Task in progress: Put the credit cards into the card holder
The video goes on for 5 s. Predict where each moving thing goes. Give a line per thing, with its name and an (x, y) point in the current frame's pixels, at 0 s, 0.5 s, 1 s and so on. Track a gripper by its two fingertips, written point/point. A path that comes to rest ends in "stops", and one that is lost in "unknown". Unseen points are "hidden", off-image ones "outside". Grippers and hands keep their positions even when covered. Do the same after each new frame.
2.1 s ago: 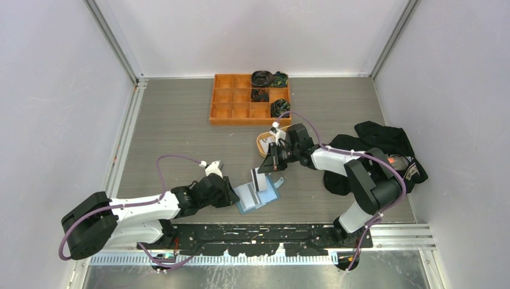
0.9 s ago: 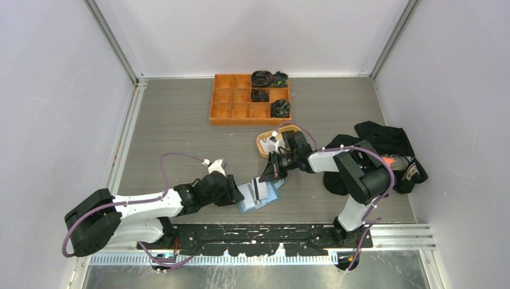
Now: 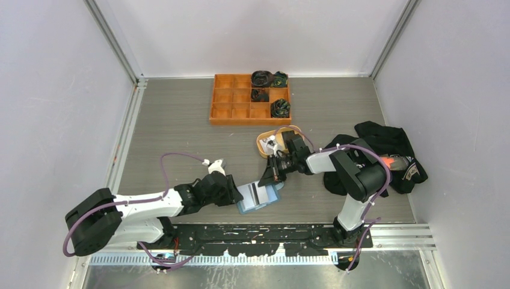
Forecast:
robot's left gripper: (235, 198)/(242, 197) (237, 197)/(244, 196) (236, 199)/(242, 198) (237, 199)/(243, 198) (238, 199)/(244, 198) (235, 196)/(242, 195) (268, 193)/(270, 194) (275, 195)/(277, 195) (272, 195)/(274, 195) (267, 198)/(272, 199) (262, 196)/(269, 198)

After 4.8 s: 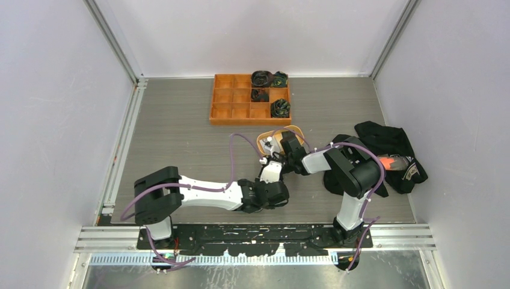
robot's left gripper: (266, 197)/(272, 199) (259, 196)/(266, 198) (271, 195)/(273, 196) (271, 194)/(272, 195) (263, 194)/(266, 195) (254, 194)/(258, 195) (235, 194)/(241, 196) (232, 195)/(236, 196) (236, 198)/(239, 199) (240, 199)/(243, 199) (245, 198)/(248, 199)
robot's right gripper: (254, 186)/(257, 187) (254, 186)/(257, 186) (254, 186)/(258, 187) (255, 186)/(259, 186) (255, 186)/(259, 186) (255, 186)/(261, 186) (260, 182)/(265, 181) (265, 186)/(265, 186) (268, 188)/(268, 188) (270, 189)/(270, 189) (264, 189)/(264, 189)

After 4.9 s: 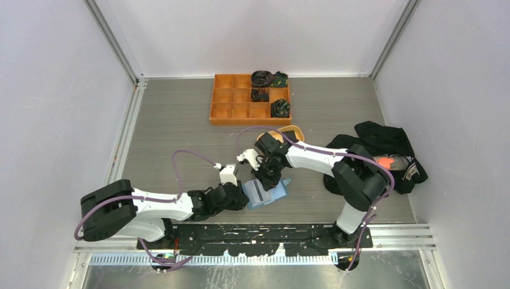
robot's left gripper: (245, 198)/(248, 199) (244, 198)/(247, 198) (248, 195)/(252, 195) (250, 195)/(254, 195) (248, 196)/(254, 197) (247, 197)/(249, 197) (248, 198)/(250, 198) (239, 195)/(246, 196) (230, 178)/(249, 184) (227, 176)/(246, 180) (222, 179)/(241, 181)
robot's right gripper: (266, 189)/(266, 189) (266, 180)/(266, 180) (271, 182)/(271, 182) (268, 186)/(268, 186) (267, 186)/(267, 186) (269, 190)/(269, 190) (267, 191)/(267, 191) (277, 163)/(278, 161) (276, 129)/(293, 117) (266, 137)/(279, 135) (266, 139)/(277, 138)

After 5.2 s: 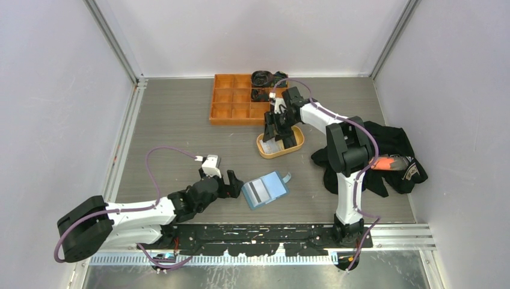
robot's right gripper: (264, 141)/(274, 140) (262, 143)/(270, 143) (258, 142)/(263, 143) (258, 143)/(261, 144) (260, 149)/(263, 150) (258, 154)/(261, 155) (265, 148)/(265, 148) (264, 146)/(265, 146) (264, 146)/(266, 147) (266, 147)/(266, 147) (269, 143)/(269, 143)

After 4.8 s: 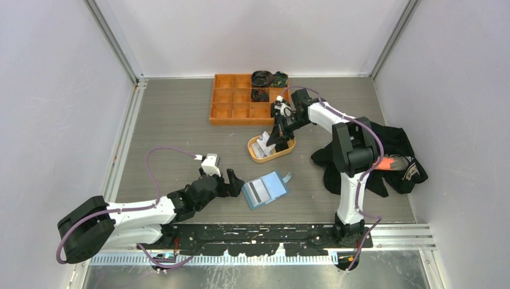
white credit card: (266, 143) (267, 142) (269, 152) (262, 164) (259, 174) (259, 181) (259, 186) (248, 189) (253, 190) (258, 190) (262, 190)
robot's left gripper: (224, 179)/(243, 181) (233, 177)/(248, 182) (245, 184)/(254, 189) (251, 192)/(259, 202) (253, 184)/(260, 192) (255, 184)/(258, 187) (257, 183)/(258, 183) (239, 187)/(240, 188) (250, 198)/(250, 198) (257, 186)/(257, 186) (258, 187)/(258, 187)
robot's right gripper: (268, 145)/(268, 145) (269, 144)/(269, 144) (271, 156)/(271, 156) (266, 169)/(266, 169) (264, 178)/(264, 178) (264, 183)/(264, 183) (267, 192)/(264, 185) (284, 196)/(280, 174) (294, 204)/(285, 183) (292, 196)/(285, 179) (289, 198)/(283, 186)

